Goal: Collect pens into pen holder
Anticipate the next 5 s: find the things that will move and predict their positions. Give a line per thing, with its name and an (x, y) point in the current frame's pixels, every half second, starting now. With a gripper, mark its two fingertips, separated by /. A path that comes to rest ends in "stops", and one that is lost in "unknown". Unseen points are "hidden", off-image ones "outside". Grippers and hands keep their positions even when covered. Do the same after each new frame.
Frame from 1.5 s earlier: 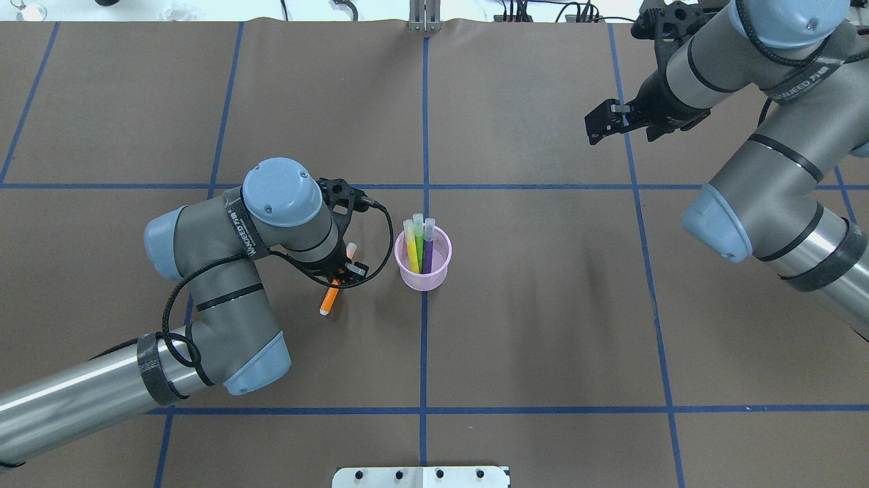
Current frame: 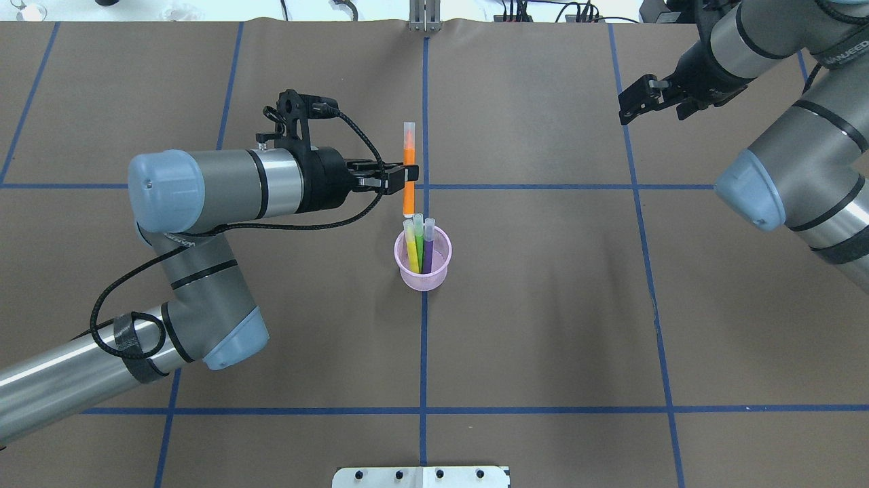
orange highlighter pen: (409, 169) (420, 189) (424, 207) (434, 241) (436, 252) stops
robot's left gripper: (410, 170)/(418, 172) (421, 189)/(428, 192) (424, 204)/(431, 208) (427, 212)/(437, 219) (405, 207)/(440, 229) (292, 173)/(325, 186) (155, 133)/(188, 141) (12, 105)/(48, 126) outside outside outside
robot's right gripper: (623, 120)/(676, 115) (629, 119)/(682, 113) (629, 118)/(682, 113) (632, 116)/(685, 111) (653, 105)/(705, 98) (730, 90)/(779, 79) (831, 110)/outside outside outside outside outside

